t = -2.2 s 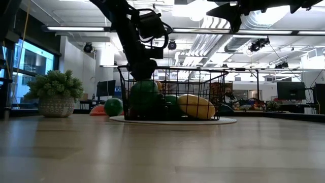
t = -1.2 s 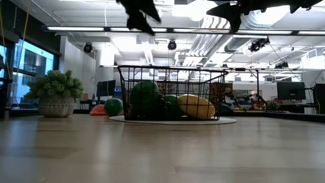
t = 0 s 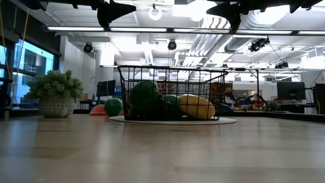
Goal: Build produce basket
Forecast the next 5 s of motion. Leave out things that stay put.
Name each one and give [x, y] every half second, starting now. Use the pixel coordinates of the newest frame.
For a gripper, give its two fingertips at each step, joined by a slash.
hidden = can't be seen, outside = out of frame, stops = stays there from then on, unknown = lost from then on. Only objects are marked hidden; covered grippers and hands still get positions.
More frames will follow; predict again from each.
red chili pepper: hidden hidden hidden hidden hidden hidden hidden hidden [67, 27] [141, 1] [141, 4]
robot's left gripper: [136, 8]/outside [136, 9]/outside [135, 14]/outside [46, 69]/[62, 56] outside outside outside outside [119, 8]/outside outside outside
robot's right gripper: outside/[206, 11] [207, 1]/[206, 12] [207, 1]/[206, 12] [208, 5]/[207, 16] [208, 6]/[207, 17] [208, 6]/[207, 17] [208, 7]/[207, 17] [208, 7]/[207, 18] [208, 6]/[207, 17] outside outside

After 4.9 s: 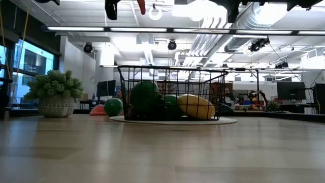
red chili pepper: [141, 3] [143, 6] [164, 43] [177, 65] hidden hidden hidden hidden hidden hidden hidden
robot's left gripper: outside outside [172, 22]/[175, 18] [185, 69]/[188, 69] [178, 76]/[180, 76] [177, 79]/[182, 79] [165, 17]/[170, 8] outside outside outside outside
robot's right gripper: outside outside outside outside outside outside outside outside outside outside/[206, 8] outside/[206, 8]

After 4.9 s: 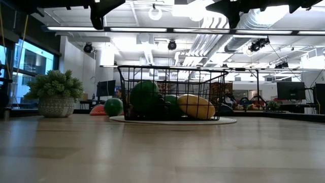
round green lime: [113, 107] [113, 107] [113, 107] [113, 107] [113, 107] [113, 107] [114, 107] [115, 107] [118, 107] [119, 107] [124, 93]
large green avocado: [144, 96] [144, 96] [144, 96] [144, 96] [144, 96] [146, 95] [149, 95] [150, 95] stops
dark grape bunch: [158, 108] [158, 108] [158, 108] [158, 108] [158, 108] [160, 108] [163, 109] [165, 109] stops
robot's left gripper: outside [126, 3]/outside [126, 13]/outside [121, 25]/[132, 11] [116, 80]/[132, 75] [108, 95]/[126, 92] [104, 96]/[124, 94] [105, 103]/[124, 99] [108, 109]/[127, 104] [111, 112]/[128, 108] [117, 103]/[131, 98]

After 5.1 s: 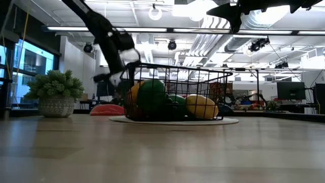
round green lime: [125, 89] [133, 21] hidden hidden hidden hidden [179, 32] [190, 55] [196, 70] [194, 73] [198, 89]
robot's left gripper: [119, 93]/[133, 88] [133, 15]/[139, 2] outside outside outside outside [163, 23]/[170, 11] [187, 65]/[198, 59] [189, 80]/[199, 77] [187, 80]/[197, 78] [187, 79]/[200, 76]
robot's right gripper: outside/[206, 12] outside/[206, 12] outside/[206, 9] outside/[206, 0] outside/[206, 0] outside/[206, 0] outside outside outside stops

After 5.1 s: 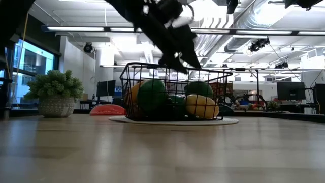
robot's left gripper: [186, 73]/[198, 69] [166, 4]/outside [134, 1]/outside outside outside outside [126, 11]/outside [106, 71]/[120, 71] [102, 103]/[115, 105] [101, 110]/[113, 113] [103, 113]/[113, 115]

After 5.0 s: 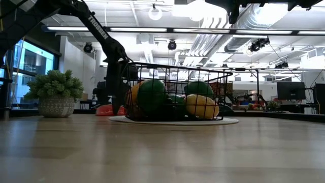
watermelon slice: [111, 110] [115, 92] [139, 17] [135, 1] [135, 2] [135, 4] [144, 18] [168, 50] [180, 73] [181, 80] [179, 83]
robot's left gripper: [103, 113]/[113, 115] [108, 94]/[117, 94] [135, 27]/[141, 17] [140, 3]/outside [141, 4]/outside [140, 5]/outside [142, 11]/outside [167, 53]/[174, 45] [171, 85]/[180, 81] [172, 87]/[181, 84] [168, 89]/[179, 85]

